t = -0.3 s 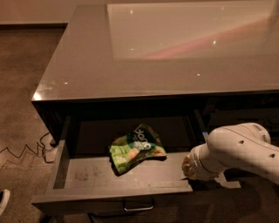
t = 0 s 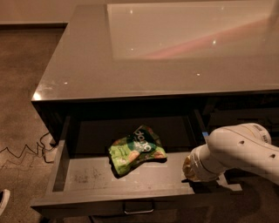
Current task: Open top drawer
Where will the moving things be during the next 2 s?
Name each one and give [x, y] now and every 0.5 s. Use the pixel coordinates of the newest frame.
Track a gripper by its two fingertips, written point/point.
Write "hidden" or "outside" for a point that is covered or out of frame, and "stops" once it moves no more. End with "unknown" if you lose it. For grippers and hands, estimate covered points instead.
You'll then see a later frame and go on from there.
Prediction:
gray top drawer: [133, 166] [134, 171] stops
green chip bag: [136, 150] [136, 155] stops
robot gripper: [186, 173]/[188, 179] [188, 176]/[191, 181] [188, 176]/[191, 182] [187, 173]/[191, 184] [184, 164]/[193, 191]

